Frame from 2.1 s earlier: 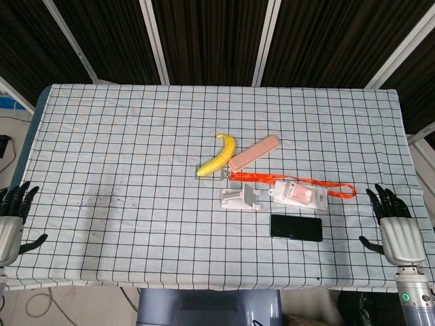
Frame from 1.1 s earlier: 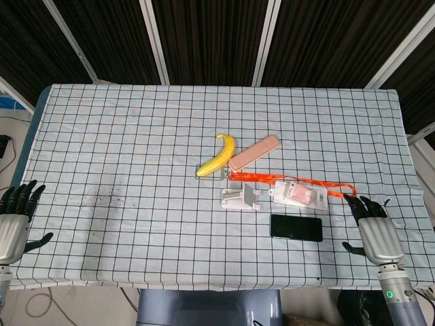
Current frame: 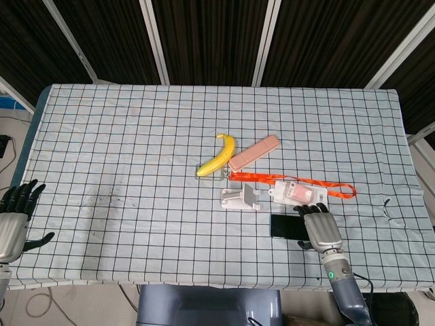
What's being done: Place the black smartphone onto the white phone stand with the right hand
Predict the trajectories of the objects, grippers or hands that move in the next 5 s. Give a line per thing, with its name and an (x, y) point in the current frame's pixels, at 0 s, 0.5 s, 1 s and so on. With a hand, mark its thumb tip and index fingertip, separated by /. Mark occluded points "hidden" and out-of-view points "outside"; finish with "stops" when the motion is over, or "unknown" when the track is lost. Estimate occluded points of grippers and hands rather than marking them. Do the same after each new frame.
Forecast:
black smartphone: (296, 228) (296, 228) (296, 228) (296, 228) (296, 228) (295, 228) (292, 223) (284, 200) (270, 183) (262, 182) (259, 182)
right robot hand: (298, 242)/(294, 209) (295, 242)/(291, 211) (293, 242)/(290, 212) (292, 241)/(290, 213) (292, 241)/(290, 213) (291, 241)/(290, 214) (288, 237)/(287, 208) (280, 215)/(283, 187) (268, 199)/(270, 173) (261, 197)/(263, 171) (257, 195)/(259, 171)

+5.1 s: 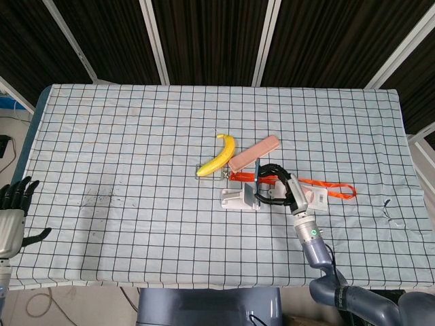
black smartphone: (258, 182) (256, 181) (256, 183) (255, 185) (253, 186) (251, 187) (252, 187) (251, 189) stops
right robot hand: (256, 194)/(258, 170) (254, 193)/(257, 170) (254, 195)/(257, 172) (254, 197)/(257, 174) (252, 199)/(254, 176) (247, 201)/(251, 177) (249, 200)/(251, 177) (248, 202)/(254, 174) (248, 205)/(259, 168) (255, 207)/(271, 163) (282, 210)/(294, 164)

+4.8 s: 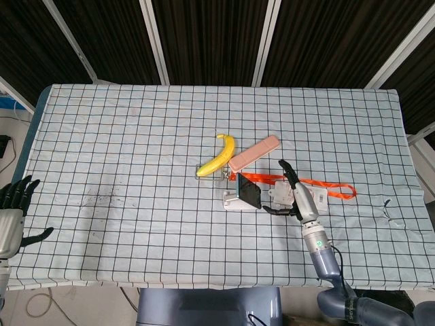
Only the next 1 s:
right robot hand: (264, 207)/(279, 161) (309, 215)/(316, 168) (365, 233)/(372, 185)

